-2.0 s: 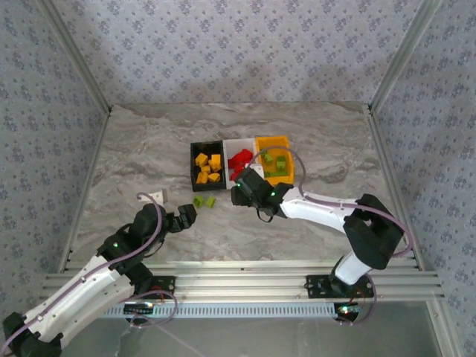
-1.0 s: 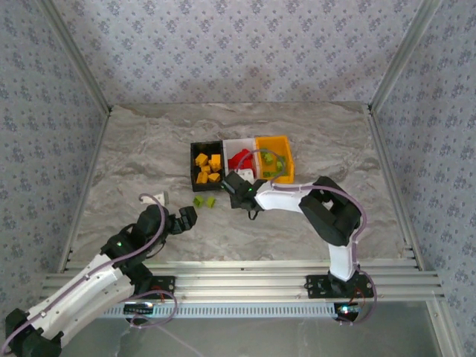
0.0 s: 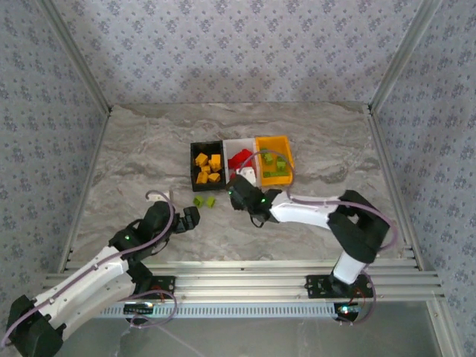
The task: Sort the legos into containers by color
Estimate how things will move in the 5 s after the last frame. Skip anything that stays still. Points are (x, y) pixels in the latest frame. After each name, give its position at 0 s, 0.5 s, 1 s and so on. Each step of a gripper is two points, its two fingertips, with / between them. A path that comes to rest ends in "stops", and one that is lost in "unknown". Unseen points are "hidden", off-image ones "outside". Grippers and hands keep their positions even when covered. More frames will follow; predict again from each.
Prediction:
green lego brick: (198, 201) (198, 201) hidden hidden hidden hidden hidden hidden hidden hidden (269, 167)
robot's left gripper: (170, 216)/(194, 210) (172, 210)/(196, 206) (182, 205)/(203, 204) (187, 199)/(204, 198) (188, 201)/(200, 200) (195, 195)/(203, 195) (255, 161)/(262, 162) (270, 155)/(286, 157) (233, 159)/(258, 162) (153, 203)/(177, 193) (149, 211)/(171, 198)
robot's right gripper: (237, 194)/(246, 193) (239, 158)/(248, 159) (236, 154)/(254, 156) (240, 167)/(258, 169) (243, 167)/(261, 169) (261, 170)/(279, 174) (284, 189)/(302, 195) (289, 193)/(307, 200) (269, 196)/(287, 200) (219, 198)/(237, 195) (205, 201)/(220, 197)

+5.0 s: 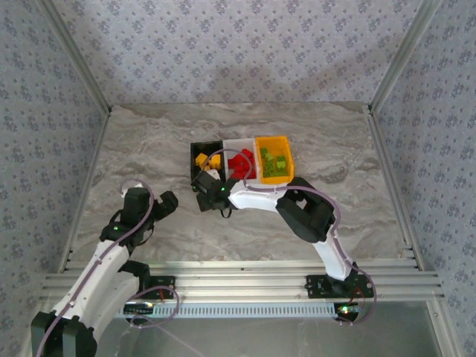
robot's left gripper: (149, 211)/(171, 198) (152, 212)/(173, 198) (154, 210)/(175, 197) (154, 209)/(175, 195) (151, 187)/(172, 172) (139, 166)/(166, 162) (134, 171)/(161, 170) (135, 176)/(161, 173) (130, 175)/(156, 171) stops
robot's right gripper: (205, 201)/(220, 197) (217, 204)/(224, 201) (261, 167)/(268, 168) (265, 155)/(282, 158) (280, 161)/(302, 168) (291, 166)/(314, 178) (302, 167)/(325, 180) (307, 163)/(334, 170) (330, 167)/(358, 173) (320, 174)/(345, 177) (323, 169)/(349, 173)

